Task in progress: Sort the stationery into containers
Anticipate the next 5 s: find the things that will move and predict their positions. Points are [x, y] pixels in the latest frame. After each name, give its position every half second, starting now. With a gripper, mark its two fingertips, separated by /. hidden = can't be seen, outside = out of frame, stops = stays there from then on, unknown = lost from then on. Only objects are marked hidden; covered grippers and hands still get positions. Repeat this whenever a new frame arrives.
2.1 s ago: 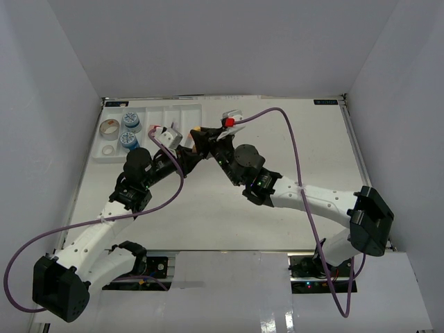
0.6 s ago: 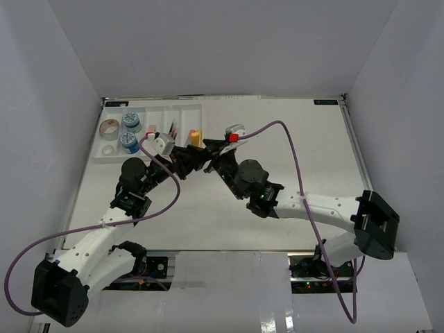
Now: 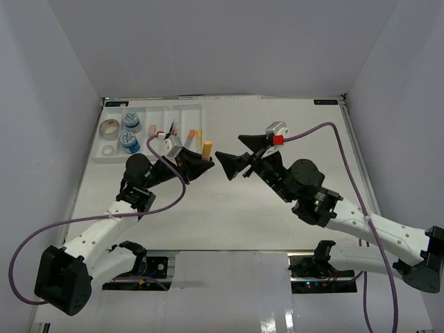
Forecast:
orange-capped highlighter: [205, 157] [210, 160] [215, 163] stops
robot's left gripper: [213, 159]/[214, 162] [224, 164]/[224, 167] [224, 167]/[223, 171] [223, 170]/[222, 174] [223, 170]/[223, 173] [223, 170]/[222, 173] [223, 170]/[222, 173] [223, 170]/[222, 173] [222, 173]/[222, 176] [222, 173]/[222, 176] [224, 168]/[223, 172]
robot's right gripper: [217, 151]/[238, 135] [227, 141]/[244, 122] [220, 144]/[235, 126] [230, 141]/[244, 123] [223, 148]/[229, 128] [206, 157]/[208, 144] [203, 154]/[204, 147] [201, 154]/[202, 150] [201, 158]/[202, 153] [203, 159]/[204, 155] [203, 155]/[204, 150]

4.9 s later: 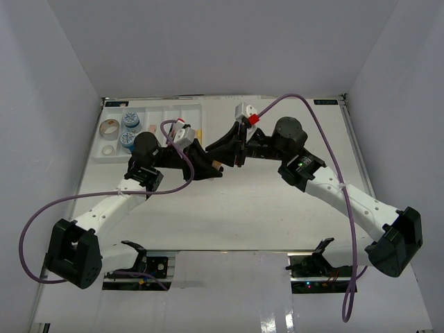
orange-capped highlighter: [216, 166] [216, 163] [215, 160] [214, 158] [213, 162] [211, 169] [210, 168] [209, 167] [210, 163] [209, 153] [199, 135]
robot's left gripper: [223, 170]/[223, 173] [224, 166]/[223, 170] [223, 164]/[222, 167] [222, 162]/[221, 165] [221, 163]/[220, 167] [217, 174]/[217, 177] [217, 170]/[217, 173] [218, 168]/[218, 172] [218, 166]/[218, 169] [216, 151]/[218, 153] [192, 126]/[195, 127]
robot's right gripper: [203, 156]/[204, 151] [203, 153]/[204, 148] [203, 152]/[204, 147] [203, 150]/[203, 145] [202, 150]/[203, 146] [201, 162]/[201, 158] [199, 162]/[201, 154] [199, 161]/[205, 143] [217, 142]/[232, 121] [256, 149]/[279, 139] [263, 168]/[286, 161]

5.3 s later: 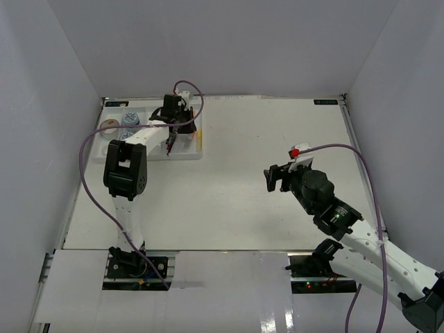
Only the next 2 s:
orange-capped highlighter: [194, 126] [194, 133] stops
robot's left gripper: [192, 129]/[195, 129] [183, 126]/[198, 125] [134, 125]/[159, 124] [119, 170]/[142, 164] [118, 177]/[141, 170]
robot's right gripper: [265, 170]/[287, 163] [270, 171]/[294, 164] [283, 167]/[307, 162] [291, 167]/[317, 163] [292, 168]/[317, 164]

